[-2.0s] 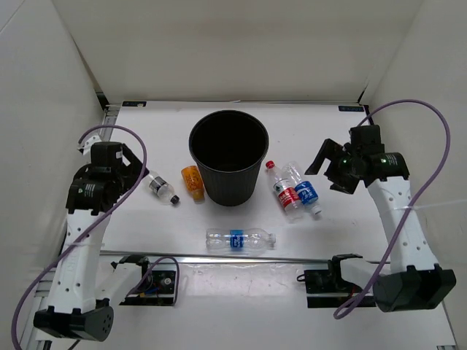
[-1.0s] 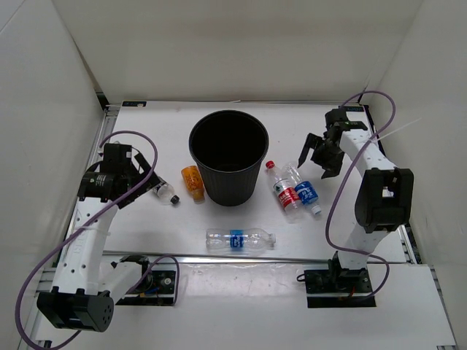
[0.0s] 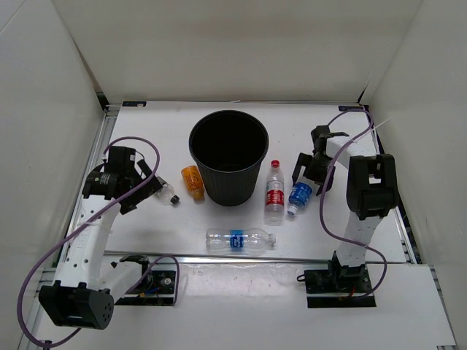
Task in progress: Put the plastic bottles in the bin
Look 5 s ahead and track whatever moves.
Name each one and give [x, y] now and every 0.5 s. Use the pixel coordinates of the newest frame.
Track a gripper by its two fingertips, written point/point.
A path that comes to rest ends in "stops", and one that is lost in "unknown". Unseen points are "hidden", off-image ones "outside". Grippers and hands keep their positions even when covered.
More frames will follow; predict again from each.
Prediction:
blue-label water bottle: [302, 190] [311, 173] [300, 133] [251, 106] [224, 145] [219, 154] stops
small black-capped bottle: [161, 187] [161, 187] [161, 187] [161, 187] [161, 187] [161, 187] [161, 187] [160, 165] [155, 92] [238, 121] [239, 157]
red-label water bottle: [274, 192] [266, 191] stops
robot's left gripper: [136, 205]/[158, 190] [135, 208]/[158, 192] [137, 208]/[160, 193] [137, 208]/[160, 194] [136, 209]/[159, 194] [144, 197]/[163, 181] [150, 193]/[168, 178] [157, 185]/[167, 178] [147, 84]/[158, 73] [243, 109]/[258, 105] [215, 112]/[241, 108]
robot's right gripper: [295, 186]/[317, 194] [305, 188]/[319, 194] [308, 99]/[321, 109] [235, 88]/[249, 91] [214, 108]/[242, 102] [265, 113]/[297, 111] [272, 137]/[302, 134] [284, 150]/[313, 147] [279, 137]/[309, 135] [290, 143]/[321, 142] [292, 148]/[324, 148]

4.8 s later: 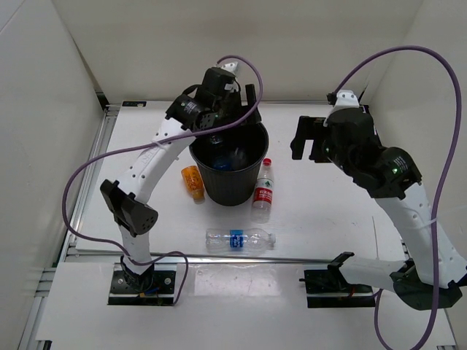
blue-label water bottle: [219, 155] [223, 155] [225, 155] [225, 155] [225, 155] [225, 155] [225, 155] [225, 155] [225, 154] [228, 155] [231, 155]
orange bottle: [193, 182] [193, 182] [193, 182] [193, 182] [193, 183] [175, 170] [163, 134] [194, 105] [243, 165] [240, 167] [240, 168]
robot's left gripper: [234, 120]/[259, 118] [159, 146]/[181, 133] [172, 168]/[190, 156] [174, 180]/[191, 170] [184, 180]/[199, 171] [181, 183]/[193, 174] [141, 128]/[151, 116] [193, 82]/[204, 73] [205, 110]/[225, 102] [139, 153]/[163, 141] [134, 168]/[159, 157]
robot's right gripper: [292, 143]/[324, 144] [291, 149]/[322, 150] [289, 149]/[320, 150] [290, 148]/[322, 147] [290, 147]/[322, 146] [290, 147]/[321, 146] [290, 147]/[321, 146] [289, 148]/[320, 147] [294, 149]/[325, 151] [285, 177]/[307, 189] [262, 164]/[280, 174]

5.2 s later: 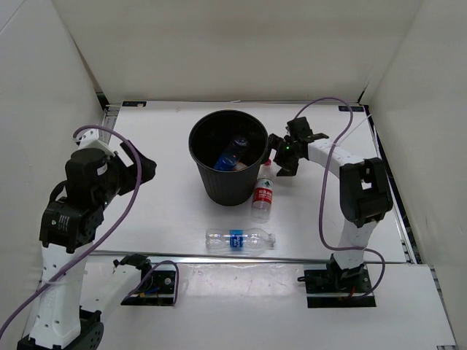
red-label water bottle: [263, 190] [266, 190] [287, 187] [304, 108] [241, 110] [225, 151] [219, 155] stops
clear bottle with narrow blue label: [240, 239] [240, 239] [240, 239] [240, 239] [240, 239] [240, 239] [240, 239] [240, 239] [240, 239] [239, 239] [199, 172]
robot's left gripper: [129, 174]/[154, 162] [131, 181]/[155, 168] [134, 183]/[158, 170] [138, 178]/[162, 165] [139, 178]/[164, 167] [138, 180]/[163, 170] [139, 183]/[164, 173] [138, 185]/[163, 176] [135, 193]/[160, 183] stops
robot's right gripper: [258, 164]/[276, 174] [259, 175]/[274, 183] [286, 172]/[295, 178] [313, 83]/[322, 90] [231, 88]/[242, 90] [240, 114]/[266, 111] [250, 226]/[261, 200] [243, 251]/[245, 224] [234, 252]/[236, 226] [237, 246]/[242, 232] [189, 176]/[199, 158]

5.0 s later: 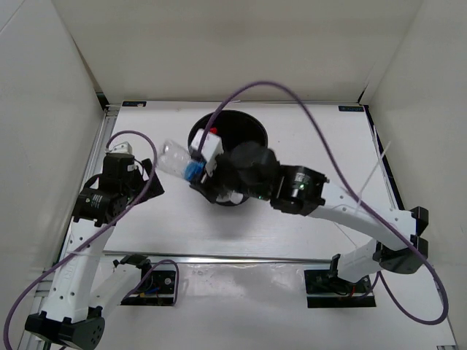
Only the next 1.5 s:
clear bottle with narrow blue label: [198, 174] [209, 116] [232, 155] [232, 158]
robot's left gripper: [135, 196]/[160, 186] [134, 197]/[159, 188] [128, 197]/[155, 188] [120, 206]/[146, 193]
robot's right gripper: [190, 183]/[200, 165] [198, 121]/[212, 110] [213, 121]/[240, 111] [294, 143]/[316, 156]

